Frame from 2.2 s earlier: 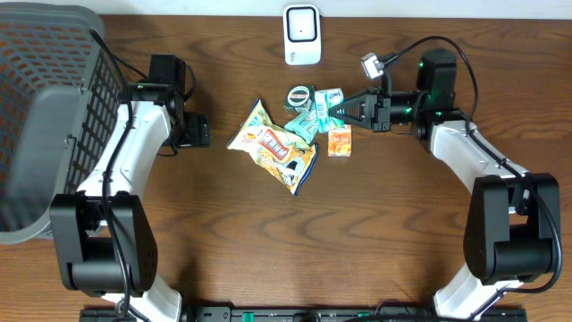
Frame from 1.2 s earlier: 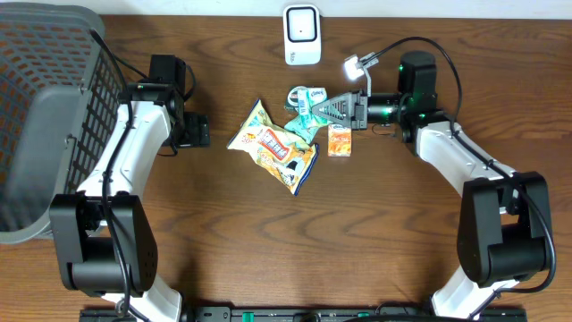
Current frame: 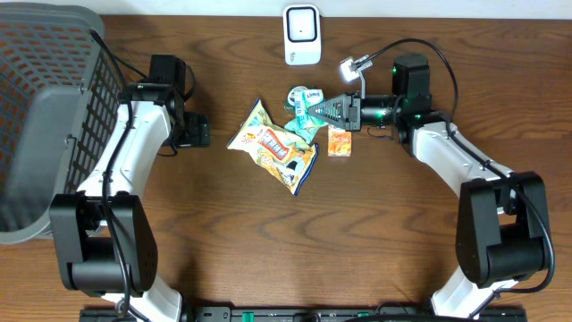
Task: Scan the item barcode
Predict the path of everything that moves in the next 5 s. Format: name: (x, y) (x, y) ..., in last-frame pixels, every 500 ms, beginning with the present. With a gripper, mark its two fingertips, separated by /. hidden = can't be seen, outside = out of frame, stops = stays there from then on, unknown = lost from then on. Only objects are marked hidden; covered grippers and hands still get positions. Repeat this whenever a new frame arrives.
green and white tissue pack: (309, 108) (314, 111) (315, 114) (319, 108) (326, 51) hidden hidden hidden hidden (478, 74) (478, 74)
robot's right gripper: (310, 111)/(310, 111) (314, 113)/(314, 113) (316, 115)/(316, 115) (323, 108)/(323, 108) (332, 52)/(332, 52) (333, 6)/(333, 6) (296, 22)/(296, 22) (306, 18)/(306, 18) (409, 40)/(409, 40) (451, 76)/(493, 69) (375, 64)/(412, 57)

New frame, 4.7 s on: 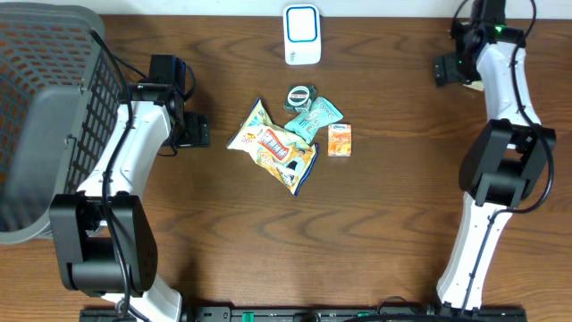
robot's right gripper: (440, 75)/(481, 69) (328, 89)/(360, 83) (295, 123)/(332, 113) (298, 125)/(336, 115) (330, 128)/(372, 121) (337, 139)/(368, 138) (336, 137)/(375, 133) (338, 133)/(378, 129) (350, 127)/(390, 125) (355, 123)/(385, 125) (341, 138)/(355, 140)

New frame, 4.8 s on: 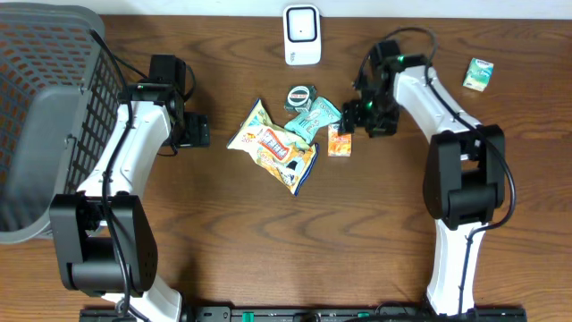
orange tissue pack: (340, 140) (347, 149) (352, 156) (351, 156) (350, 155) (350, 154) (349, 154) (354, 156) (362, 160) stops
robot's right gripper: (340, 135)/(366, 137) (343, 146)/(343, 146) (359, 159)/(359, 159) (358, 150)/(359, 150) (338, 156)/(369, 156) (338, 145)/(373, 144) (344, 151)/(365, 151) (349, 154)/(351, 154) (363, 159)/(366, 159) (357, 151)/(383, 152) (358, 149)/(379, 149)

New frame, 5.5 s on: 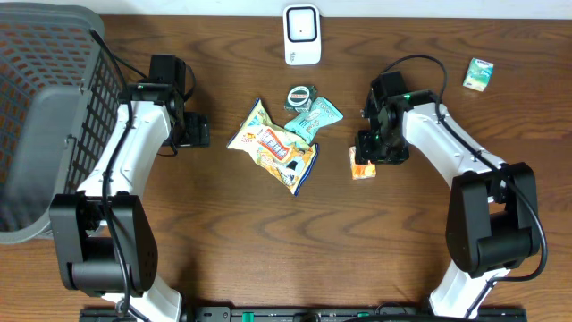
orange tissue pack: (362, 163) (363, 163) (365, 164) (359, 161) (351, 152) (345, 134) (341, 127) (335, 131) (325, 140) (322, 115) (331, 39)
robot's right gripper: (358, 160)/(377, 160) (359, 166)/(376, 166) (366, 166)/(378, 166) (369, 166)/(369, 166) (356, 154)/(356, 154) (345, 135)/(345, 135) (346, 130)/(346, 130) (339, 134)/(339, 134) (335, 137)/(335, 137) (329, 129)/(329, 129) (338, 49)/(338, 49)

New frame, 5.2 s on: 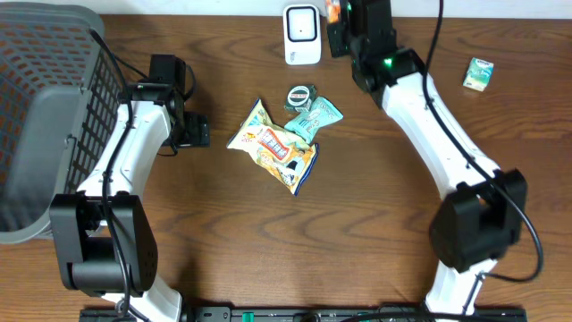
orange tissue pack: (334, 8) hidden hidden hidden hidden (516, 91) stops
robot's right gripper: (343, 11)/(343, 11) (309, 5)/(309, 5) (314, 12)/(314, 12) (439, 23)/(439, 23) (511, 66)/(511, 66) (480, 80)/(526, 82) (393, 80)/(424, 92) (333, 103)/(355, 107) (287, 127)/(322, 121) (287, 122)/(326, 119) (301, 117)/(327, 119)

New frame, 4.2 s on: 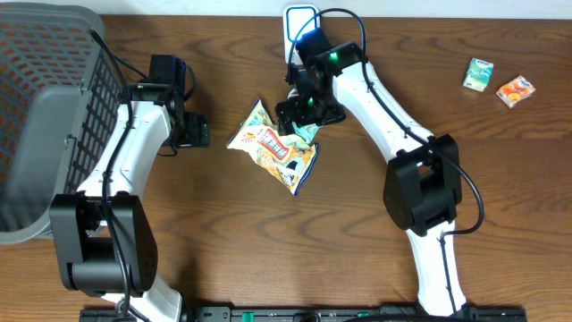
teal wipes packet: (314, 119) (315, 122) (315, 125) (330, 132) (348, 140) (352, 141) (352, 140) (358, 139) (365, 136) (369, 135) (359, 140)
robot's right gripper: (281, 132)/(317, 124) (292, 116)/(321, 115) (304, 127)/(330, 129) (348, 150)/(376, 150) (340, 132)/(370, 132) (325, 134)/(354, 125) (337, 141)/(357, 132) (347, 140)/(362, 133) (355, 141)/(369, 133) (374, 141)/(374, 141) (349, 135)/(349, 135)

